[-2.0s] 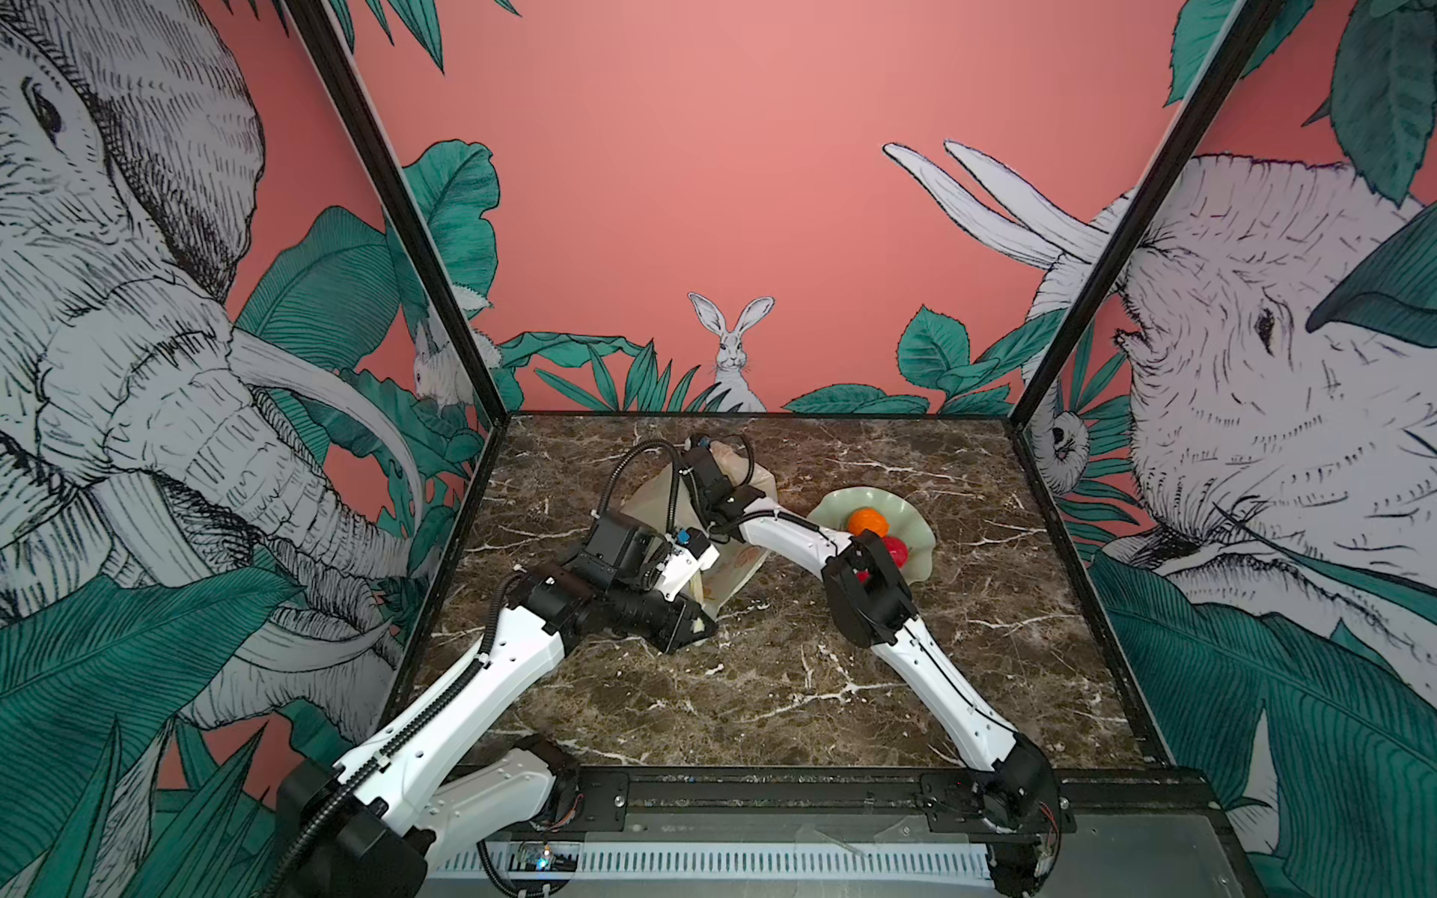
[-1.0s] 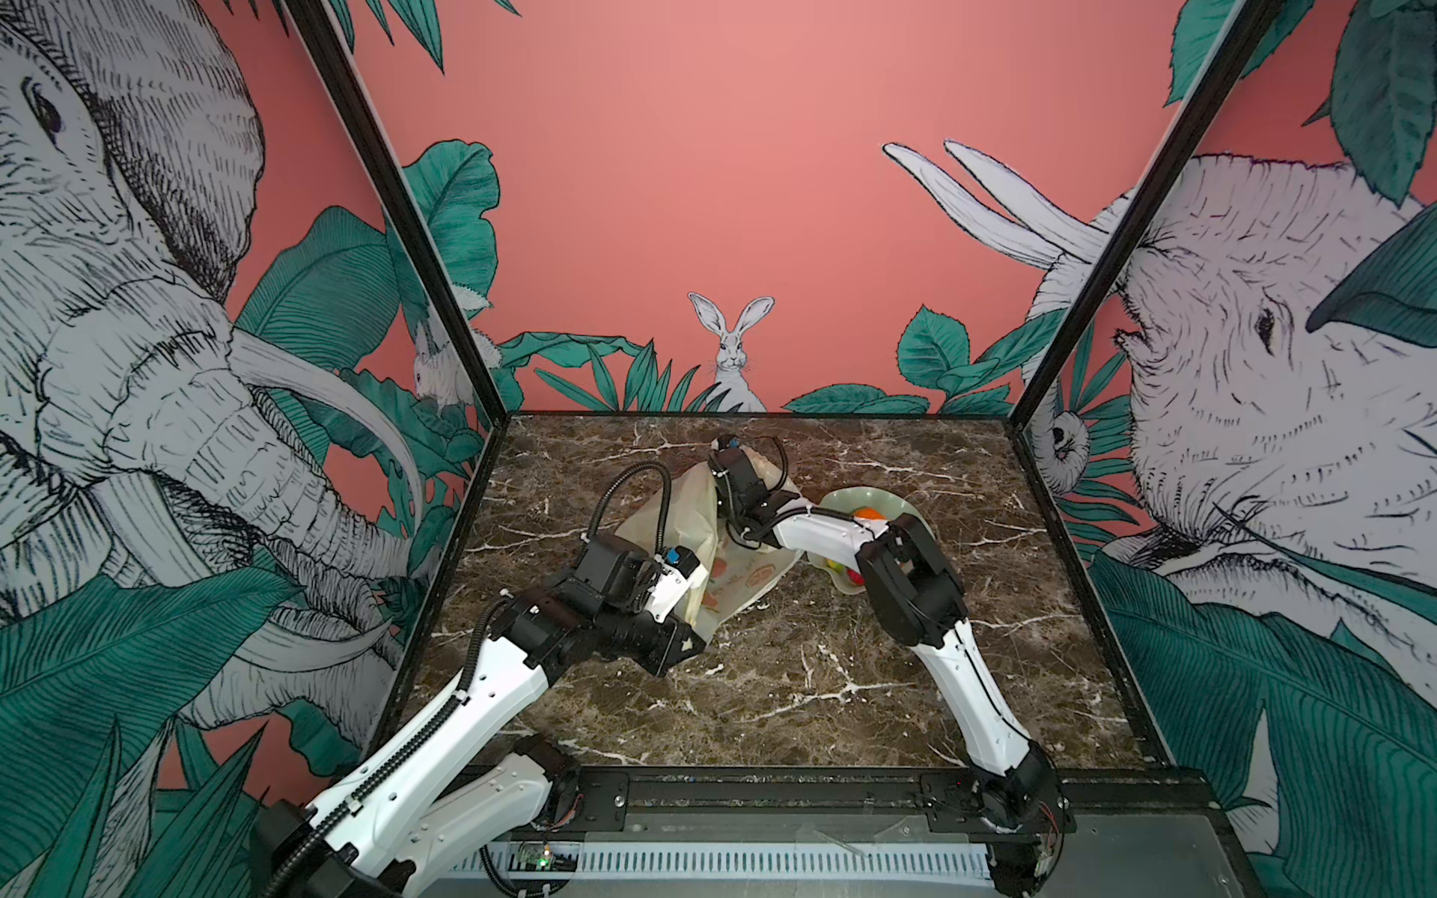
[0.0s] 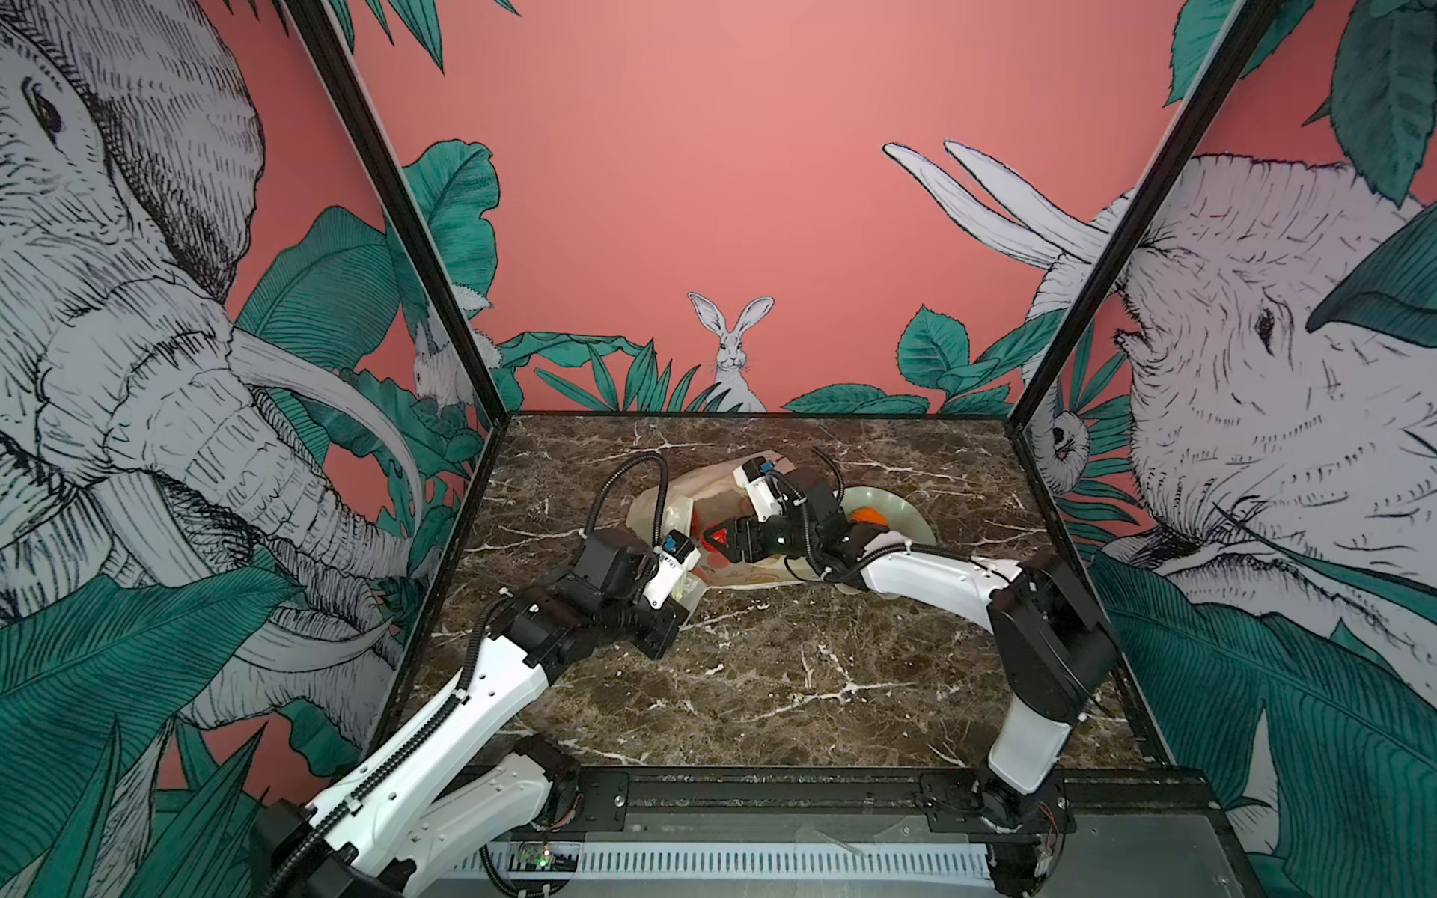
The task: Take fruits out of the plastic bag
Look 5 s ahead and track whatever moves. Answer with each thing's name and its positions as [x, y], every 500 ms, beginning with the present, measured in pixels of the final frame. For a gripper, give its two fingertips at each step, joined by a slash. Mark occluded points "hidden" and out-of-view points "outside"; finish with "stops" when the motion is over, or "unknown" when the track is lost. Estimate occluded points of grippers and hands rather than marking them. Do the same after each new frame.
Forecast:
red-yellow mango: [721, 534] [755, 532] [820, 530] hidden hidden hidden hidden hidden hidden hidden hidden
right gripper: [714, 523]/[721, 552] [743, 524]/[752, 552] [808, 524]/[816, 551] [866, 510]/[870, 539] [882, 507]/[884, 537] [880, 507]/[882, 537] [885, 507]/[887, 537] [878, 505]/[880, 532] stops

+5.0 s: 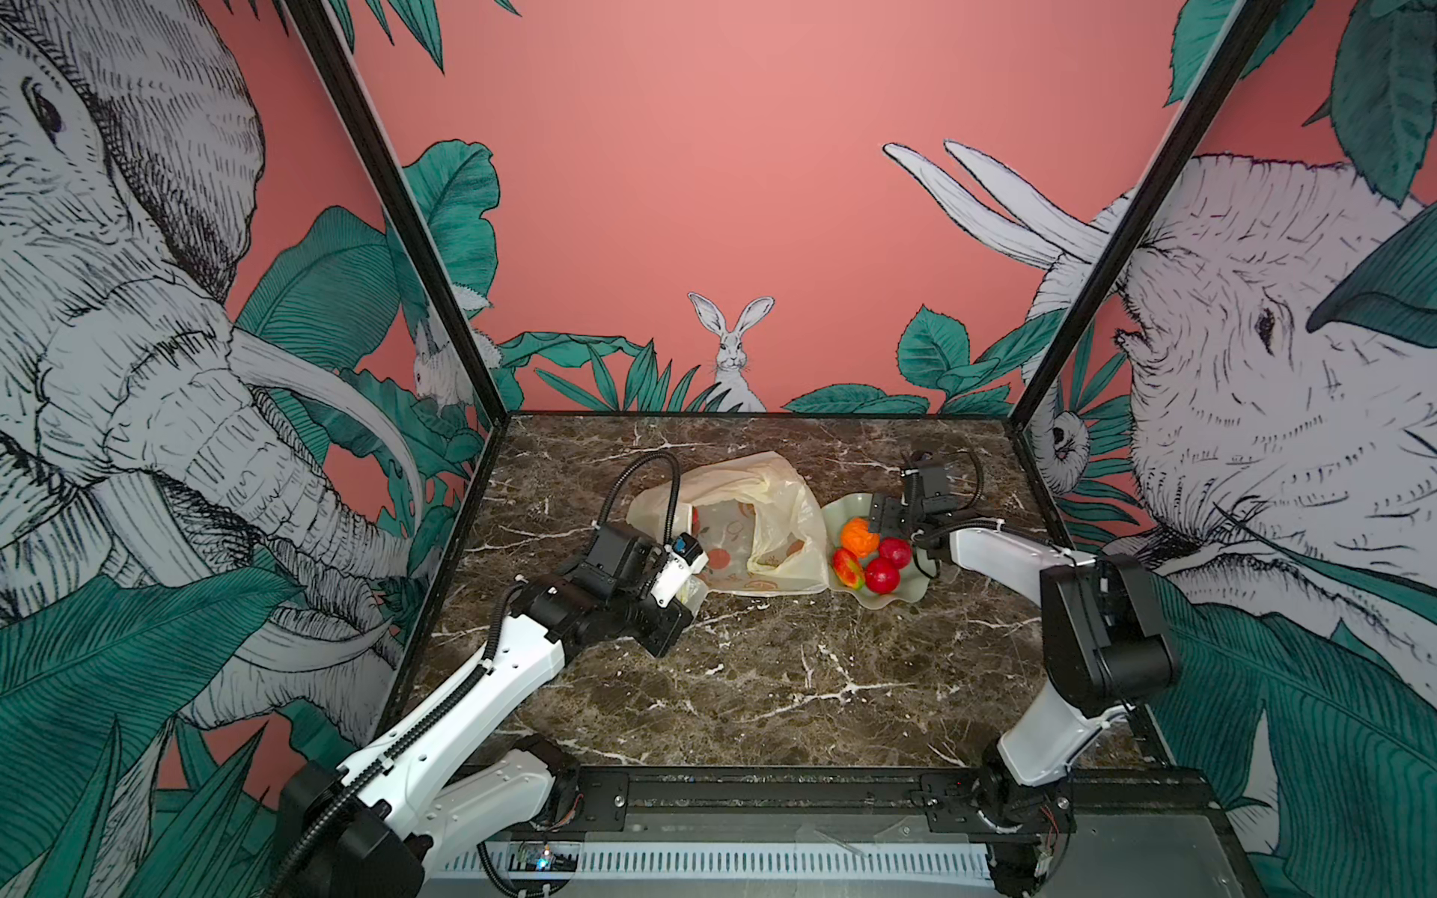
translucent plastic bag: [732, 525] [732, 525] [732, 526] [730, 529] [720, 539] [706, 549] [699, 542] [694, 538] [689, 535] stops
left gripper: [687, 606]/[689, 613] [687, 606]/[689, 613] [688, 607]/[691, 614] [691, 616]/[693, 622] [675, 629]/[677, 636] [654, 637]/[654, 646] [658, 633]/[658, 642] [656, 633]/[656, 642] [660, 631]/[660, 640] stops
right gripper: [871, 505]/[876, 532] [859, 508]/[864, 535] [847, 512]/[854, 540] [792, 522]/[807, 550] [693, 551]/[715, 576] [672, 533]/[691, 559] [676, 517]/[689, 540] [676, 510]/[688, 534] [670, 503]/[682, 527] [661, 495]/[674, 518] [655, 492]/[668, 514]

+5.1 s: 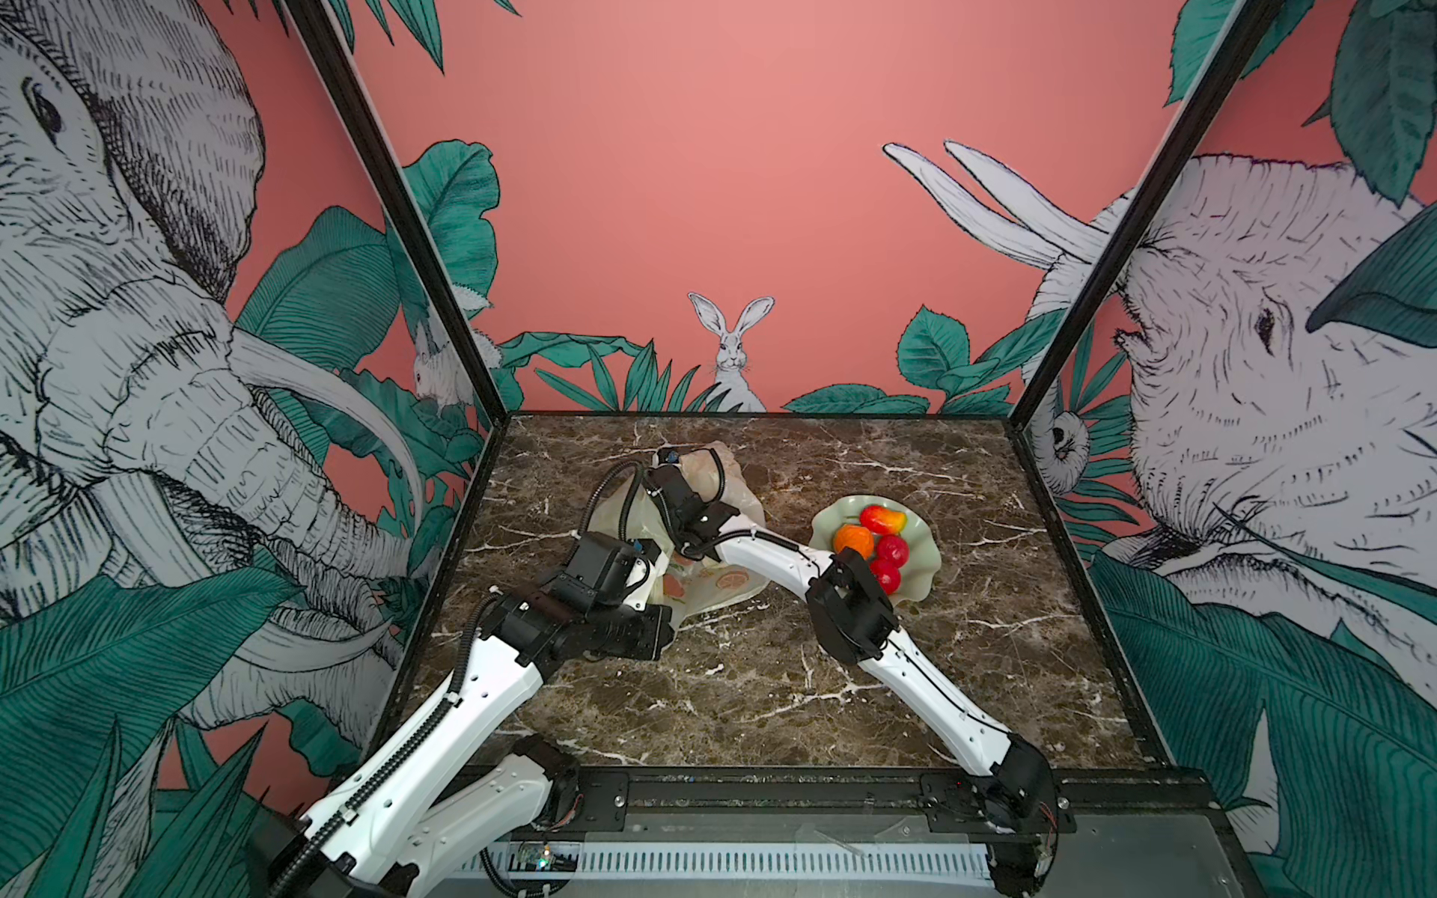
translucent plastic bag: [683, 532] [694, 534] [696, 534] [694, 534] [695, 534] [699, 534] [705, 534] stops
small yellow fruit: hidden hidden hidden hidden hidden hidden hidden [733, 528] [797, 520] [868, 557] [873, 564]
right gripper: [653, 492]/[667, 514] [680, 492]/[689, 514] [689, 492]/[696, 516] [684, 492]/[691, 515] [686, 493]/[692, 518] [693, 500]/[698, 524] [701, 510]/[707, 533] [732, 514]/[745, 544] [797, 506]/[809, 537] [866, 540]/[876, 571] [870, 545]/[881, 577]

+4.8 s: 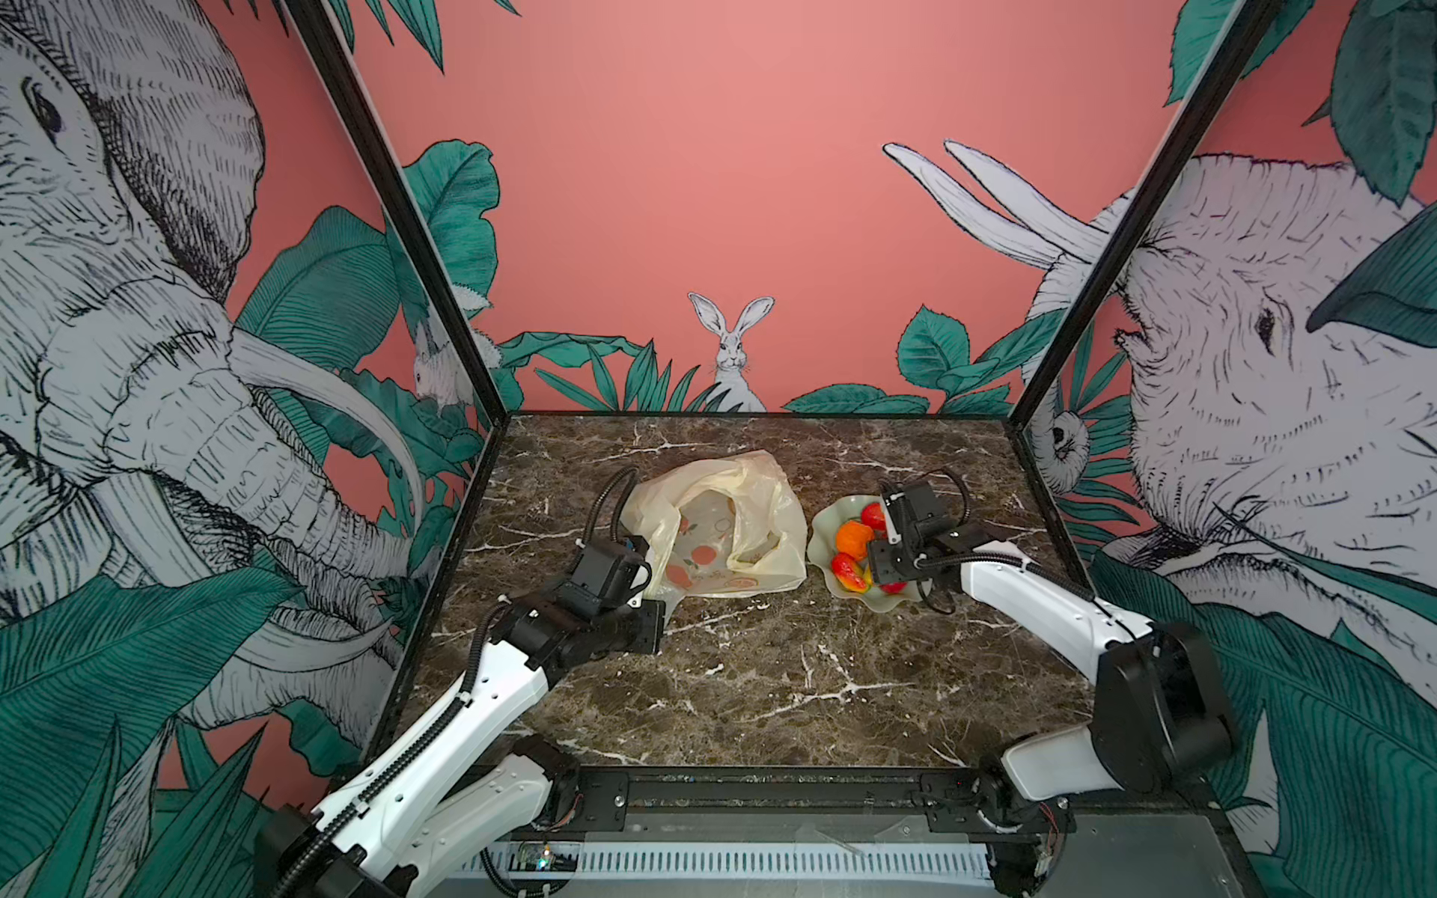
translucent plastic bag: [712, 528] [712, 528] [712, 528] [712, 528] [710, 530] [706, 533] [705, 534] [701, 532] [694, 530] [714, 541] [734, 552]
right gripper: [869, 546]/[880, 579] [871, 543]/[882, 575] [864, 556]/[880, 587] [835, 559]/[856, 591] [744, 551]/[771, 581] [679, 541]/[700, 568] [674, 525]/[683, 550] [678, 521]/[689, 546] [660, 510]/[674, 532] [686, 517]/[694, 540] [712, 525]/[714, 548]

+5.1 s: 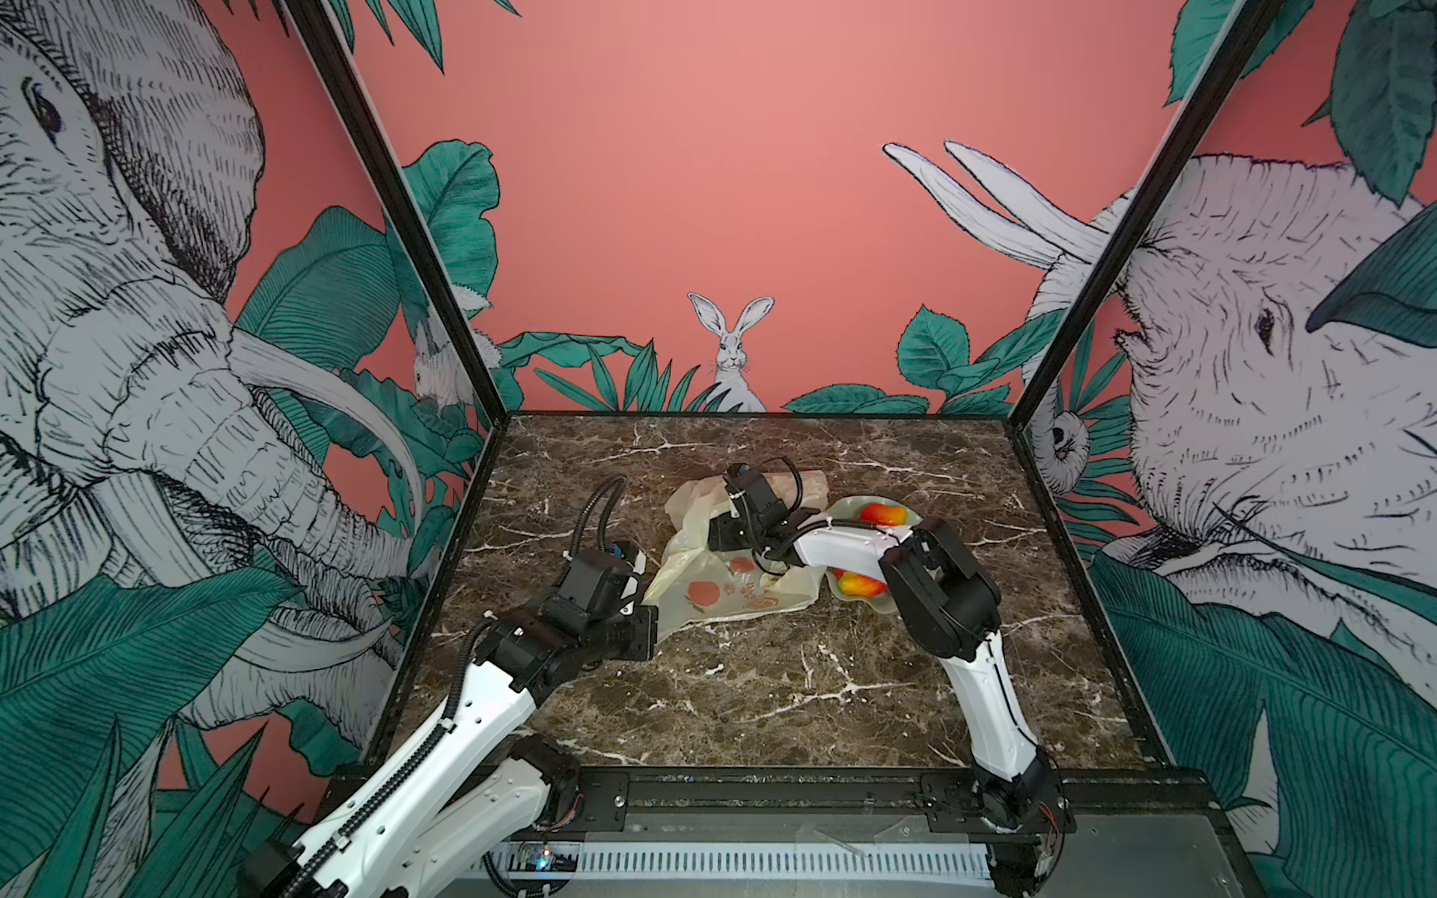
translucent plastic bag: [734, 552] [736, 550] [736, 546] [736, 546] [735, 542] [735, 536] stops
red apple: hidden hidden hidden hidden hidden hidden hidden [752, 501] [856, 528] hidden hidden
left gripper: [656, 622]/[656, 631] [658, 620]/[658, 629] [658, 620]/[658, 629] [660, 618]/[660, 627] [662, 616]/[662, 625] [665, 597]/[665, 606] [668, 573]/[669, 582] [671, 550]/[673, 559] [653, 549]/[661, 556] stops
right gripper: [710, 525]/[712, 548] [714, 528]/[716, 546] [716, 525]/[721, 543] [716, 525]/[721, 541] [718, 520]/[723, 536] [727, 511]/[729, 531] [737, 501]/[736, 526] [748, 491]/[744, 522] [847, 516]/[851, 550] [895, 536]/[899, 569] [895, 540]/[900, 573]

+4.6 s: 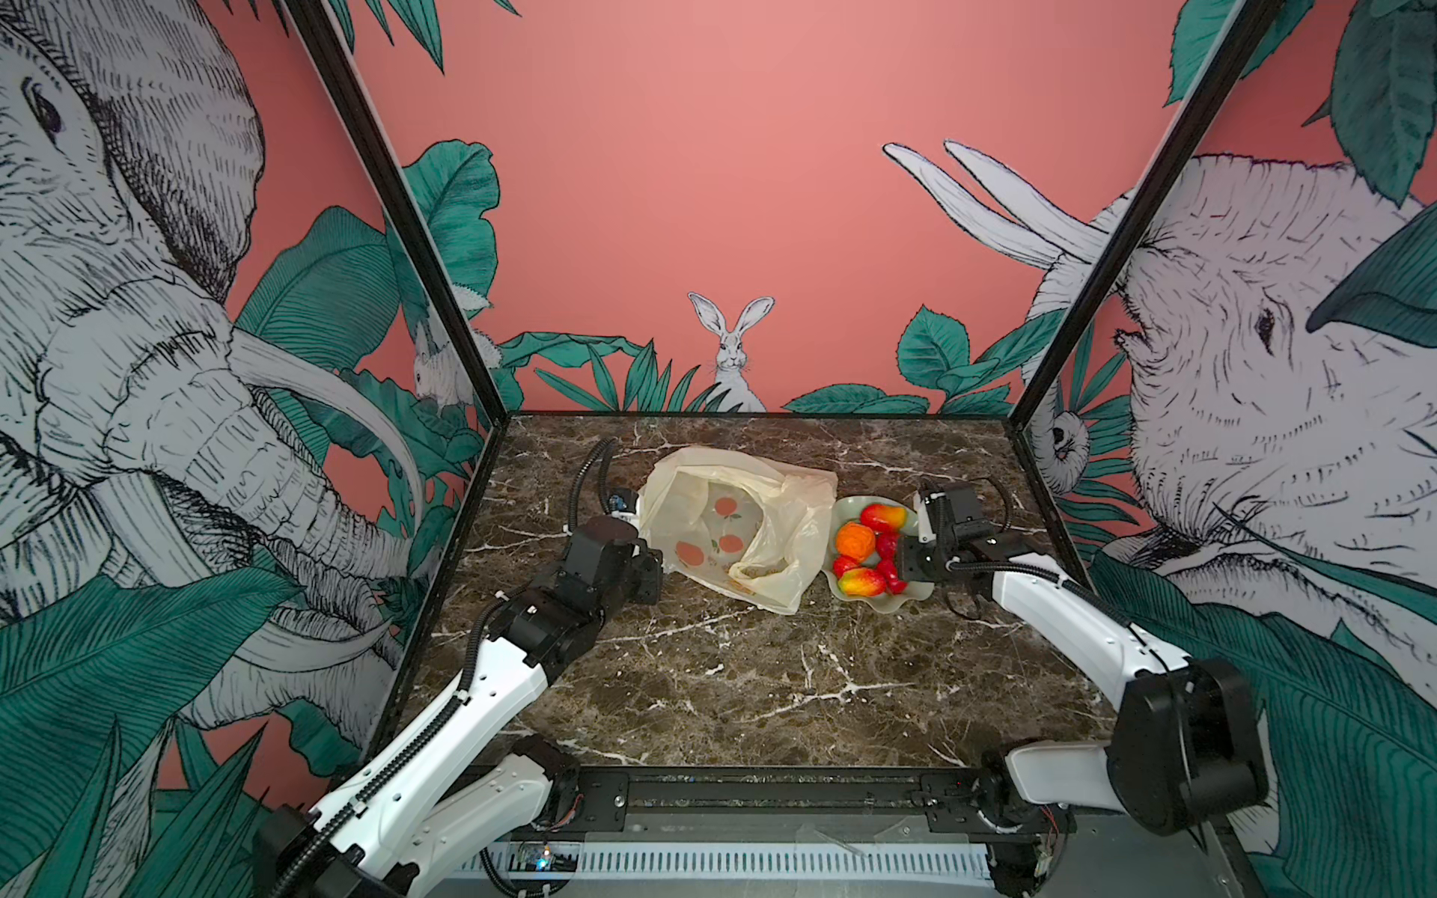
left gripper: [651, 552]/[660, 559] [652, 552]/[661, 559] [653, 552]/[662, 559] [656, 553]/[666, 561] [662, 553]/[671, 563] [658, 562]/[664, 573] [642, 592]/[645, 601] [637, 608]/[639, 617] [651, 613]/[653, 622] [677, 622]/[679, 630] [693, 629]/[695, 635]
right gripper: [900, 539]/[905, 572] [894, 540]/[899, 574] [891, 539]/[895, 574] [852, 533]/[862, 569] [749, 541]/[772, 576] [692, 537]/[715, 570] [689, 493]/[708, 524] [711, 462]/[728, 504] [731, 455]/[741, 503] [741, 456]/[744, 502] [748, 456]/[751, 501]

